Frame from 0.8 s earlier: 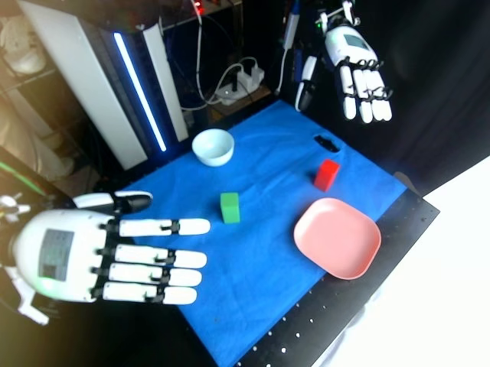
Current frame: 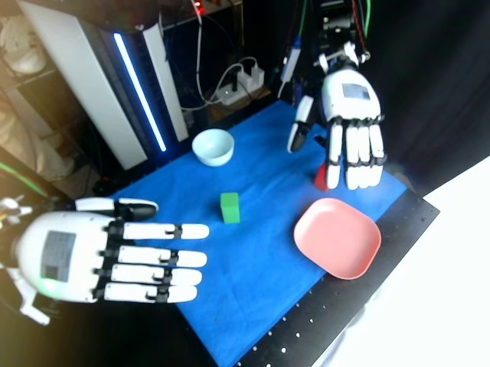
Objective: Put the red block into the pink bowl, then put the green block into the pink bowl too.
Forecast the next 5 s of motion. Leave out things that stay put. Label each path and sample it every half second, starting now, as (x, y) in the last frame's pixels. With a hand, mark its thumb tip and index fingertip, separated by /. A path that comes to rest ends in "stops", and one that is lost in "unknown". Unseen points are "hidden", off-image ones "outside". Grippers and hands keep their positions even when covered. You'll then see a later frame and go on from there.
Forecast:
red block: (326, 175) (326, 175) (326, 175) (324, 170) (347, 174) (332, 222) (335, 242) stops
left robot hand: (157, 209)/(208, 231) (160, 200)/(212, 229) (160, 203)/(212, 227) (162, 203)/(213, 229) (164, 204)/(215, 228) (165, 207)/(216, 233) (168, 201)/(219, 226) (177, 180)/(235, 196) (200, 184)/(261, 195) (214, 199)/(273, 203) (218, 203)/(256, 206)
right robot hand: (292, 151)/(332, 188) (302, 151)/(337, 187) (312, 161)/(332, 191) (315, 158)/(328, 180) (334, 158)/(351, 182) (319, 192)/(358, 231) (300, 161)/(357, 194) (292, 126)/(337, 141) (289, 116)/(330, 121) (291, 112)/(327, 114) (293, 113)/(328, 114)

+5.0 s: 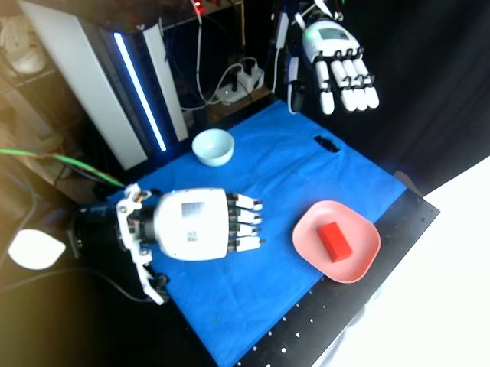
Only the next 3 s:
red block: (335, 242) (335, 242) (335, 242) (335, 242) (338, 242) (345, 241) (352, 239)
green block: (230, 208) (237, 213) hidden hidden hidden hidden (330, 236)
left robot hand: (218, 203)/(256, 206) (224, 205)/(250, 208) (259, 193)/(283, 195) (312, 196)/(335, 197) (320, 217)/(348, 219) (299, 200)/(361, 209) (278, 183)/(374, 199)

